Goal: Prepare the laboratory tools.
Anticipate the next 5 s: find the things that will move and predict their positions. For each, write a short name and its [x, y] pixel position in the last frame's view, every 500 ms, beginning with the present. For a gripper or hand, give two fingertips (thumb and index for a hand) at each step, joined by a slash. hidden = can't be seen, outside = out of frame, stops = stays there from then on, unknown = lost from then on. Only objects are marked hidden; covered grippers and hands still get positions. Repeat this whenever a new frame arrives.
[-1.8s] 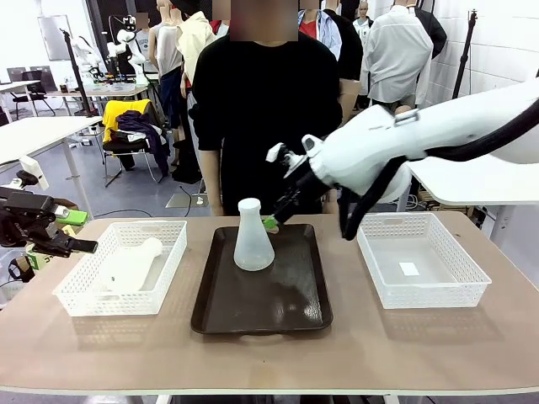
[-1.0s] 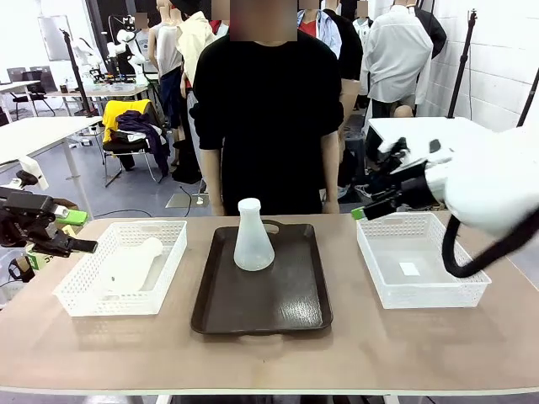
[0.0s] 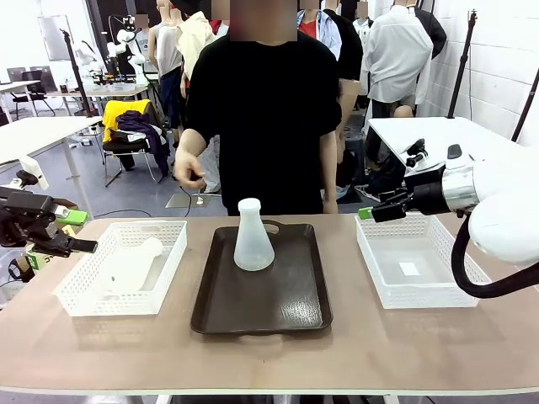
hand on the left: [202, 174]/[190, 188] [173, 201]/[150, 217] [173, 201]/[147, 219] [176, 201]/[152, 220] [179, 199]/[154, 217] [182, 199]/[158, 218] [185, 200]/[163, 220] [197, 199]/[181, 206] [218, 208]/[205, 212] [224, 212]/[213, 219] [224, 213]/[215, 221]
robot's left gripper: [84, 220]/[95, 247] [84, 220]/[95, 247] [84, 220]/[95, 247] [96, 207]/[85, 217] [109, 225]/[81, 215] [133, 233]/[104, 221] [153, 233]/[126, 226] [160, 247]/[133, 242] [162, 253]/[135, 248] [160, 255]/[140, 252] [159, 257]/[144, 254]

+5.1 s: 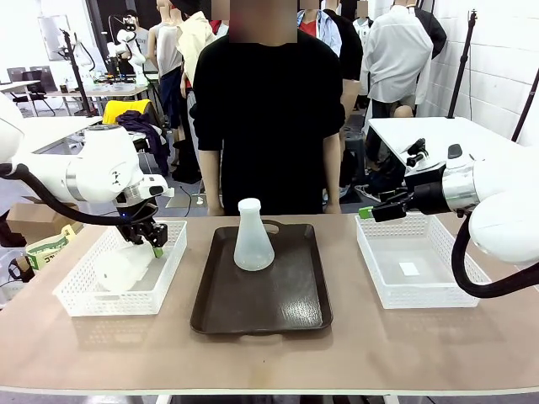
translucent plastic conical flask: [125, 265] [125, 265] [125, 265] [125, 265] [125, 265] [118, 253] [108, 242] [107, 239] [113, 237] [115, 237] [144, 224]
hand on the left: [224, 213]/[215, 221] [224, 214]/[216, 222] [224, 214]/[216, 223] [225, 215]/[216, 223] [226, 215]/[218, 223] [235, 213]/[229, 221] [246, 210]/[241, 219] [252, 208]/[247, 218] stops
hand on the right: [325, 213]/[332, 221] [325, 213]/[332, 221] [325, 213]/[332, 221] [325, 213]/[332, 221] [327, 213]/[334, 221] [338, 212]/[345, 220] [339, 202]/[347, 209] [318, 194]/[326, 206] [297, 209]/[299, 229] [292, 209]/[294, 233] [292, 209]/[295, 234]
robot's left gripper: [159, 257]/[144, 254] [159, 257]/[145, 254] [159, 257]/[145, 254] [159, 257]/[145, 254] [159, 257]/[145, 255] [156, 245]/[140, 244] [149, 229]/[133, 227] [150, 224]/[133, 221] [159, 223]/[143, 219] [159, 223]/[143, 219] [188, 217]/[175, 209]

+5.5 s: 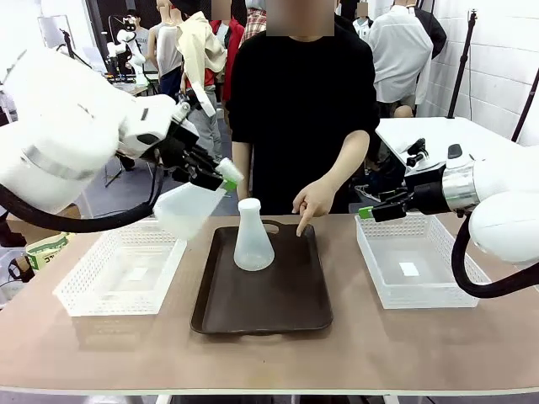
translucent plastic conical flask: [194, 202] [202, 224] [218, 231] [235, 230] [241, 242] [251, 265] [251, 269] [252, 268] [255, 272] stops
hand on the left: [251, 207]/[246, 216] [246, 209]/[240, 218] [241, 210]/[235, 218] [236, 210]/[230, 218] [235, 210]/[228, 219] [236, 213]/[229, 220] [236, 214]/[229, 221] [236, 214]/[229, 221] [232, 214]/[225, 223] [226, 214]/[218, 223] [222, 214]/[215, 223]
hand on the right: [294, 212]/[298, 236] [295, 208]/[296, 233] [292, 207]/[293, 233] [289, 207]/[291, 234] [295, 200]/[295, 224] [308, 183]/[300, 200] [323, 200]/[326, 208] [334, 211]/[342, 219] [331, 212]/[338, 220] [326, 213]/[333, 221] [325, 213]/[330, 221]
robot's left gripper: [234, 183]/[227, 170] [213, 197]/[221, 185] [253, 211]/[259, 199] [258, 209]/[263, 198] [269, 219]/[274, 206] [268, 249]/[274, 233] [260, 248]/[266, 234] [261, 249]/[266, 235] [256, 255]/[265, 231] [253, 259]/[263, 235] [253, 260]/[263, 236]

